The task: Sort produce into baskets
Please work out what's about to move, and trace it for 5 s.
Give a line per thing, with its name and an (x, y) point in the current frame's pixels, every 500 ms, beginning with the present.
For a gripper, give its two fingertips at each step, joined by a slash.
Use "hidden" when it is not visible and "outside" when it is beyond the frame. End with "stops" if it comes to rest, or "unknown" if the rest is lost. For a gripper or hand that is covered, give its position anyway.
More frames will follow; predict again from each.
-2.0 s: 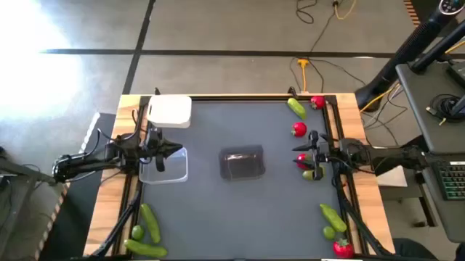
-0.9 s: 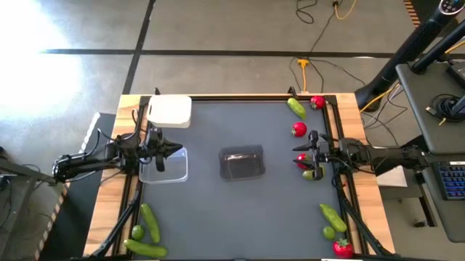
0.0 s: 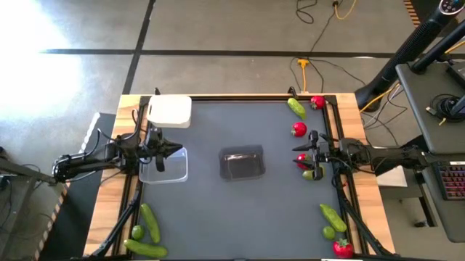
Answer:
robot's left gripper: (183, 147)/(183, 147) (183, 147)/(183, 147) (183, 147)/(183, 147) (183, 143)/(183, 143) (179, 142)/(179, 142) (182, 133)/(182, 133) (200, 143)/(200, 143) (170, 180)/(170, 180) (137, 189)/(140, 190) (147, 200)/(153, 202) (145, 216)/(159, 221)

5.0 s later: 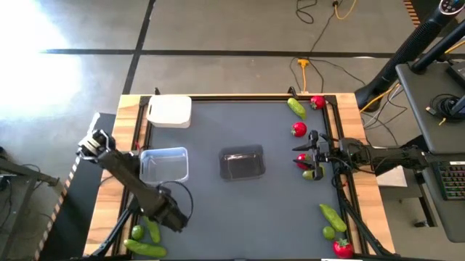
long green cucumber: (150, 223) (150, 223) (150, 223) (154, 219) (170, 198) (206, 162) (228, 158) (241, 155) stops
robot's left gripper: (145, 216)/(159, 221) (146, 227)/(163, 231) (143, 227)/(158, 229) (148, 224)/(157, 226) (176, 196)/(184, 200) (208, 153)/(214, 159) (234, 150)/(237, 157) (239, 155)/(241, 164) (236, 142)/(240, 153) (225, 187)/(231, 198) (194, 233)/(203, 243)

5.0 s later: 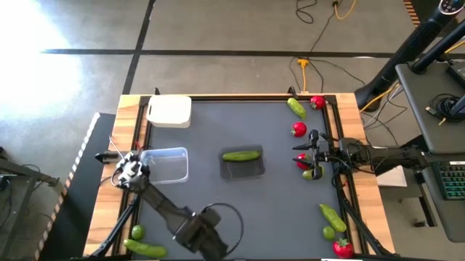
long green cucumber: (145, 249) (145, 249) (145, 249) (145, 249) (151, 242) (157, 235) (161, 229) hidden hidden hidden hidden
robot's left gripper: (194, 233)/(203, 243) (154, 259)/outside (154, 255)/outside (153, 248)/outside (149, 242)/(151, 255) (149, 241)/(151, 248) (184, 209)/(186, 217) (220, 171)/(220, 179) (245, 148)/(247, 155) (246, 161)/(248, 168) (240, 153)/(244, 164)

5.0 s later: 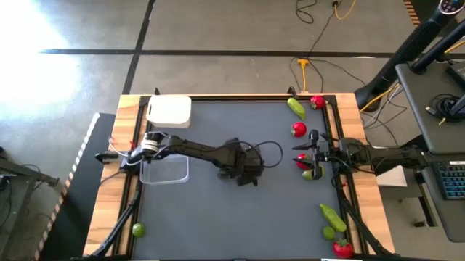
robot's left gripper: (240, 153)/(244, 164) (221, 155)/(229, 167) (206, 178)/(214, 187) (251, 222)/(250, 235) (260, 219)/(256, 230) (262, 201)/(262, 212) (271, 195)/(274, 205) (271, 197)/(273, 208) (273, 206)/(274, 216) stops
robot's right gripper: (292, 160)/(292, 150) (292, 160)/(292, 150) (292, 160)/(292, 150) (292, 160)/(292, 150) (292, 160)/(292, 150) (302, 153)/(298, 145) (279, 175)/(276, 170) (296, 204)/(303, 198) (324, 225)/(331, 218) (327, 224)/(335, 218) (327, 223)/(338, 212)

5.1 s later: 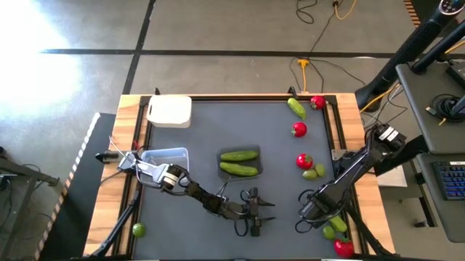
light green gourd: (333, 217) (331, 218) (297, 197) (255, 161) (247, 160) stops
light green gourd: (296, 108) (296, 108) (296, 108) (296, 108) (296, 108) (296, 108) (296, 108) (296, 108) (296, 109) (293, 110) (274, 122)
robot's right gripper: (326, 223)/(338, 213) (320, 220)/(327, 214) (289, 195)/(293, 189) (239, 161)/(242, 153) (237, 158)/(240, 149) (235, 159)/(242, 147) (266, 121)/(276, 112) (287, 109)/(299, 101) (291, 108)/(304, 102) (288, 112)/(298, 108) (271, 120)/(276, 117)

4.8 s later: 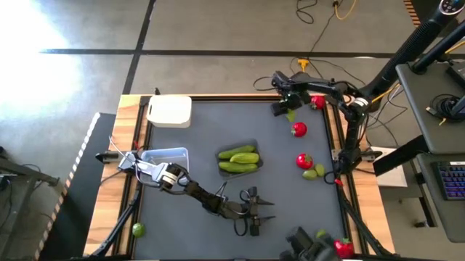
light green gourd: (288, 110) (253, 141) (241, 160) (239, 164) stops
red pomegranate: (304, 162) (304, 162) (304, 162) (304, 162) (304, 162) (304, 162) (304, 162) (304, 162) (302, 161) (297, 160) (289, 164)
robot's left gripper: (272, 204)/(273, 215) (268, 202)/(271, 212) (249, 194)/(255, 202) (242, 193)/(249, 201) (245, 190)/(251, 198) (230, 168)/(236, 177) (234, 165)/(237, 175) (238, 169)/(240, 181) (236, 169)/(238, 185) stops
robot's right gripper: (284, 112)/(289, 110) (250, 144)/(254, 138) (239, 163)/(239, 155) (240, 165)/(240, 152) (256, 182)/(258, 167) (275, 212)/(278, 198) (297, 190)/(304, 180) (304, 170)/(310, 159) (300, 169)/(312, 157) (294, 170)/(305, 159) (283, 170)/(291, 162)

